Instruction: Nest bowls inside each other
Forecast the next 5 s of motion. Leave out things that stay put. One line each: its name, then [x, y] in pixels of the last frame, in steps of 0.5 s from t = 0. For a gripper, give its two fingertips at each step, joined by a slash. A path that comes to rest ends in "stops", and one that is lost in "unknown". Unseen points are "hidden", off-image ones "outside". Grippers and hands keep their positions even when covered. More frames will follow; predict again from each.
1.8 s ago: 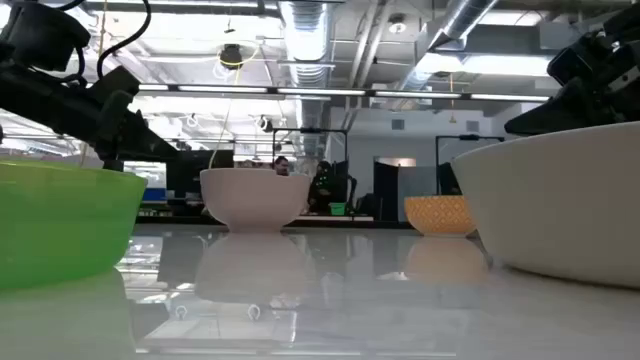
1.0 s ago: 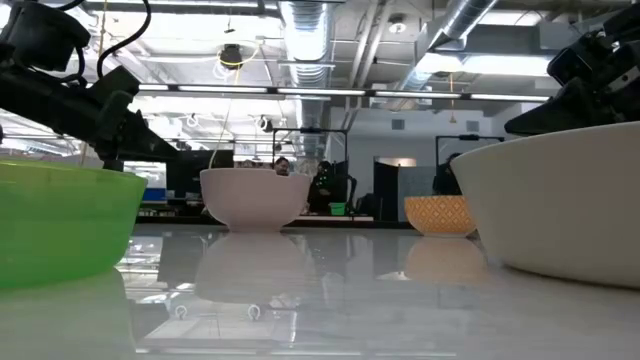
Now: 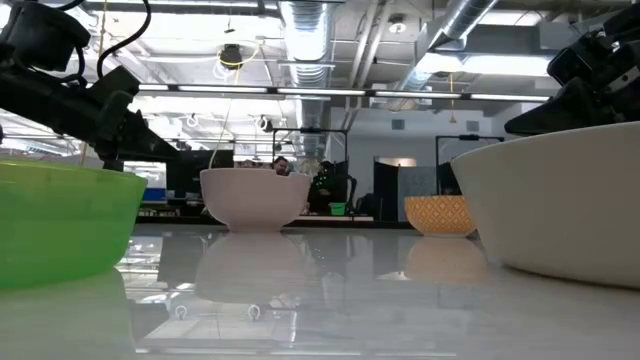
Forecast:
white bowl: [580, 204] [580, 204] [580, 204] [580, 204] [580, 204] [580, 204] [558, 200] [450, 177] [342, 155] [254, 140] [253, 157]
right gripper: [505, 126]/[508, 131] [502, 118]/[505, 123] [499, 109]/[502, 114] [495, 75]/[499, 80] [520, 119]/[506, 128] [543, 159]/[515, 162] [541, 182]/[506, 180] [448, 169]/[427, 167] [354, 155]/[347, 155] [278, 148]/[283, 149] [277, 167]/[282, 167]

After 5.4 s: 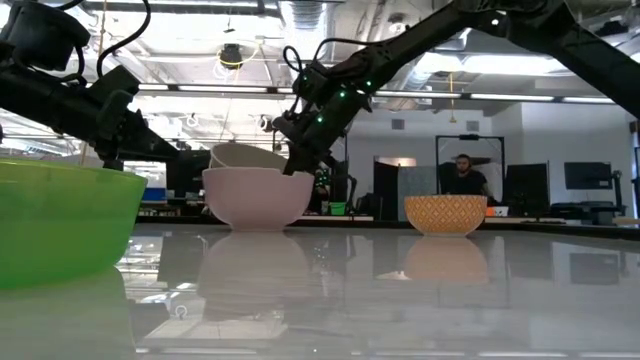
white bowl: [255, 170] [254, 178] [263, 183] [264, 183] hidden hidden hidden hidden hidden hidden hidden
right gripper: [283, 178]/[288, 179] [283, 180]/[288, 181] [279, 168]/[295, 171] [276, 151]/[286, 154] [270, 148]/[274, 150] [267, 150]/[270, 152] [298, 130]/[302, 131] [329, 109]/[334, 111] [381, 113]/[387, 113] [447, 156]/[455, 156] [457, 200]/[467, 202]

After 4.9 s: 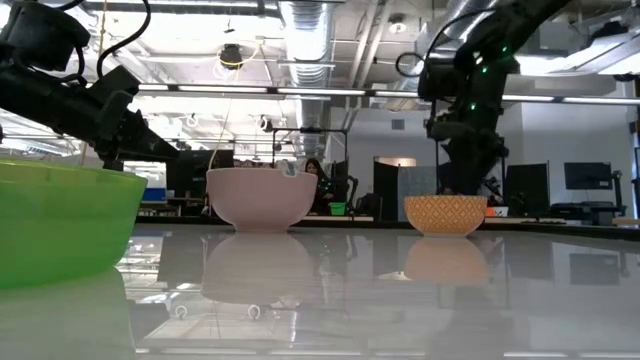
orange patterned bowl: [446, 215] [440, 197] [434, 179] [414, 156] [337, 124] [270, 151] [255, 178] [259, 181] [260, 183] hidden hidden
right gripper: [458, 203]/[469, 205] [452, 188]/[461, 190] [447, 173]/[454, 174] [427, 153]/[433, 154] [353, 126]/[359, 127] [289, 157]/[294, 158] [281, 186]/[286, 187] [283, 187]/[288, 188] [282, 189]/[288, 190] [278, 186]/[292, 189] [270, 164]/[283, 170]

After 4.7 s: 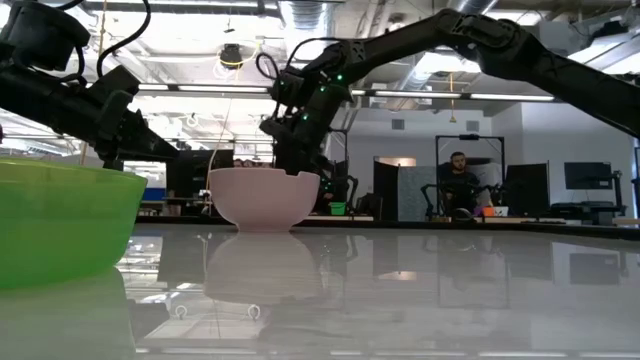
green plastic bowl: [52, 222] [52, 222] [52, 222] [52, 222] [52, 222] [52, 222] [55, 222] [132, 192] [210, 161] [256, 151] [257, 168]
right gripper: [277, 183]/[296, 187] [265, 151]/[274, 158] [201, 109]/[214, 121] [130, 108]/[162, 122] [63, 152]/[120, 163] [32, 220]/[112, 222] [44, 220]/[80, 226] [132, 192]/[156, 197] [219, 165]/[232, 168] [272, 156]/[278, 158] [272, 172]/[278, 174]

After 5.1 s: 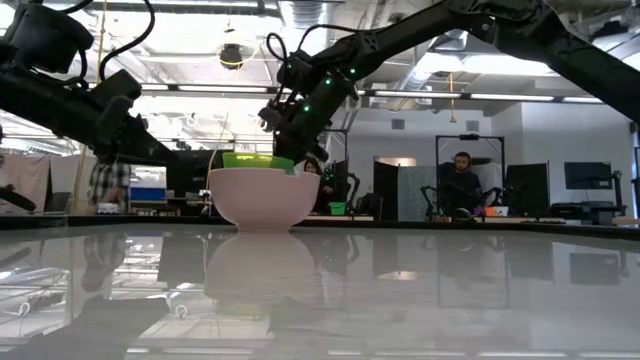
right gripper: [272, 173]/[278, 175] [276, 178]/[282, 180] [280, 185]/[285, 187] [283, 181]/[288, 183] [283, 180]/[289, 182] [282, 179]/[294, 182] [280, 165]/[295, 170] [300, 122]/[313, 130] [342, 74]/[350, 84] [405, 40]/[412, 47] [465, 66]/[475, 66]

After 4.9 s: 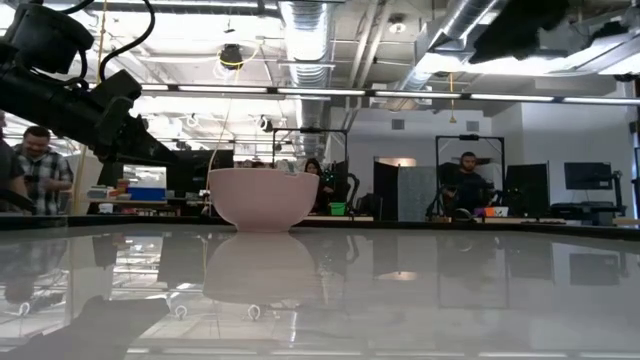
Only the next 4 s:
right gripper: [463, 58]/[474, 57] [473, 100]/[481, 101] [483, 140]/[487, 144] [490, 174]/[494, 177] stops

